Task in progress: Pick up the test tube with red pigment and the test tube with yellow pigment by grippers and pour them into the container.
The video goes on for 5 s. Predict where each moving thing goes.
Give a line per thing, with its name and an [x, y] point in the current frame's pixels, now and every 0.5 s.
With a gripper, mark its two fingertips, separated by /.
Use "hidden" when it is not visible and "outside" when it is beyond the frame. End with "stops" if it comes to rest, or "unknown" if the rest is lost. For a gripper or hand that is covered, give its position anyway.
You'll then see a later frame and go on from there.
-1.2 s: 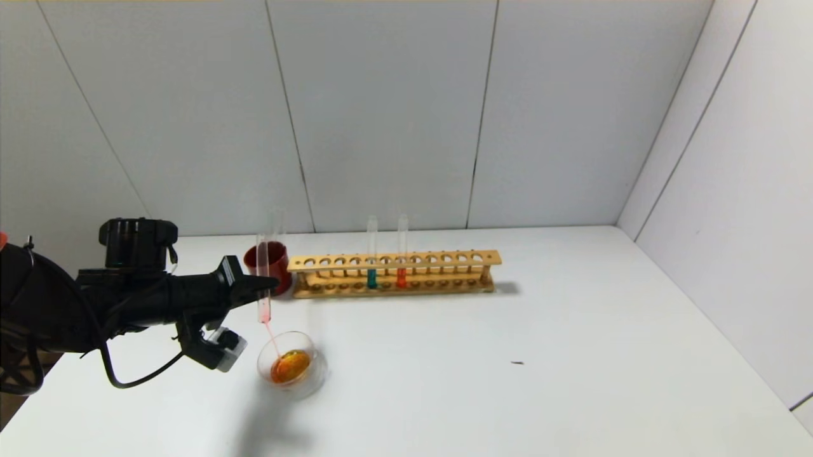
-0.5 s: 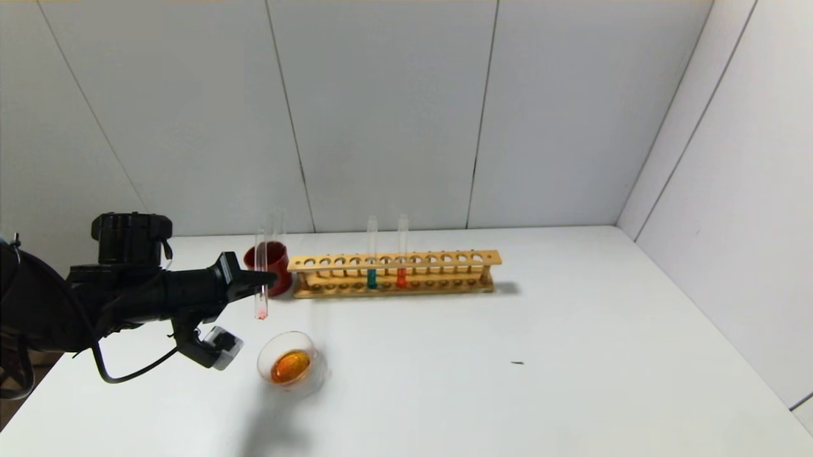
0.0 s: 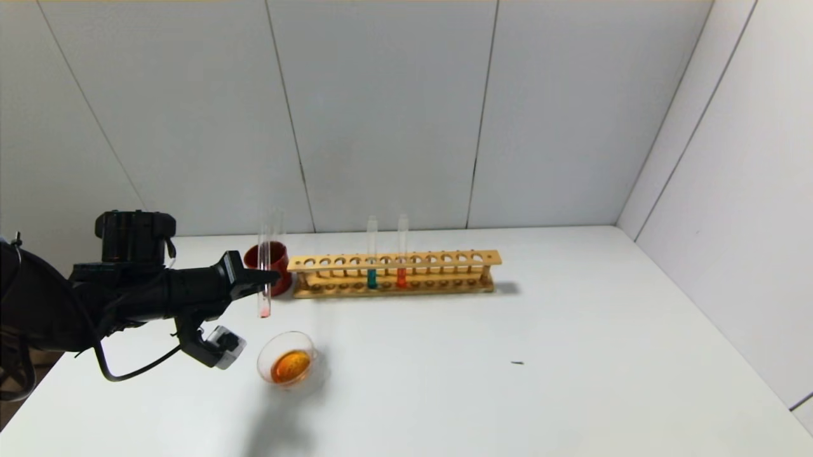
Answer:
clear test tube with red pigment: [264, 270] [263, 266] [260, 266] [253, 262] [255, 242] [254, 220] [247, 205] [245, 206] [246, 213] [249, 224] [253, 232]
robot's left gripper: [277, 280]/[273, 286] [276, 277]/[272, 282] [275, 280]/[270, 285] [260, 268]/[257, 276] [263, 240]/[267, 249] [266, 203]/[274, 208] [248, 191]/[255, 192] [241, 193]/[249, 194] [246, 202]/[253, 202] [246, 210]/[253, 210] [252, 216]/[259, 216]

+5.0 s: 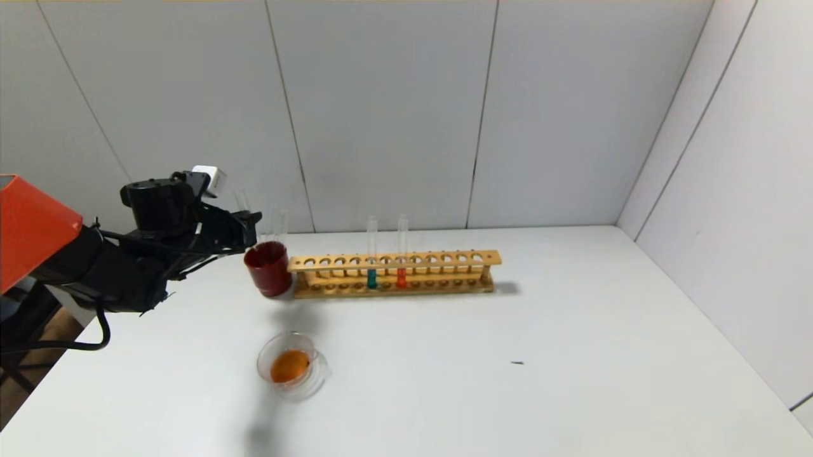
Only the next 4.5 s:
clear test tube with red pigment: [253, 232] [256, 237] [267, 247] stops
robot's left gripper: [252, 216]/[259, 216] [255, 220]/[262, 220] [250, 219]/[268, 221] [233, 205]/[276, 209] [138, 120]/[203, 124] outside outside outside outside outside

